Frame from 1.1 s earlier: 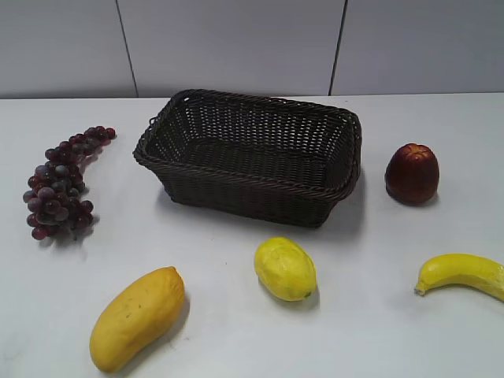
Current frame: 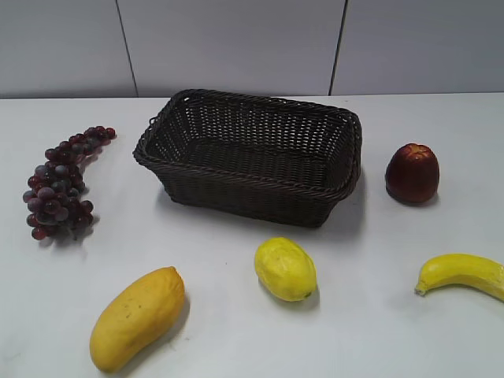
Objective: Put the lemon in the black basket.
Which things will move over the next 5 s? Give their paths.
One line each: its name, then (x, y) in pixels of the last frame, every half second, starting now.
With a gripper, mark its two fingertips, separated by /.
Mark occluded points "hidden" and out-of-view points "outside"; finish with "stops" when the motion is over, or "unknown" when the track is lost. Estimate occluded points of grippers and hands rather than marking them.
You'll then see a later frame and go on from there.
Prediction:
yellow lemon: (285, 269) (285, 269) (285, 269) (285, 269) (286, 270) (286, 272) (285, 272) (288, 275) (294, 280) (289, 237) (268, 99)
robot's right gripper: outside outside (362, 184)/(416, 159) (277, 252)/(326, 216) (260, 273)/(310, 244) (257, 276)/(304, 248) (261, 280)/(302, 252) (261, 282)/(300, 254) (267, 285)/(304, 257) (263, 258)/(303, 229) (238, 103)/(282, 77)

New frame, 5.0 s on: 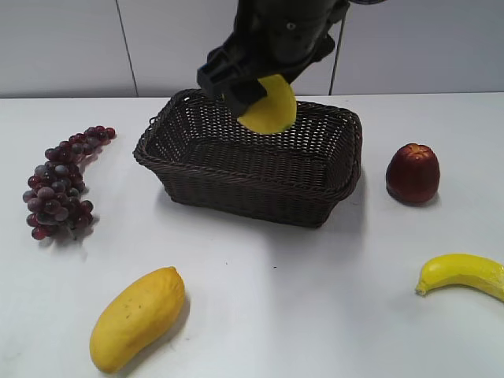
yellow lemon: (266, 103) (269, 103) (261, 127) (253, 151) stops
robot's right gripper: (238, 110)/(281, 84) (248, 129)/(282, 109) (239, 125)/(277, 105) (272, 24)/(321, 2) outside outside outside outside outside outside outside

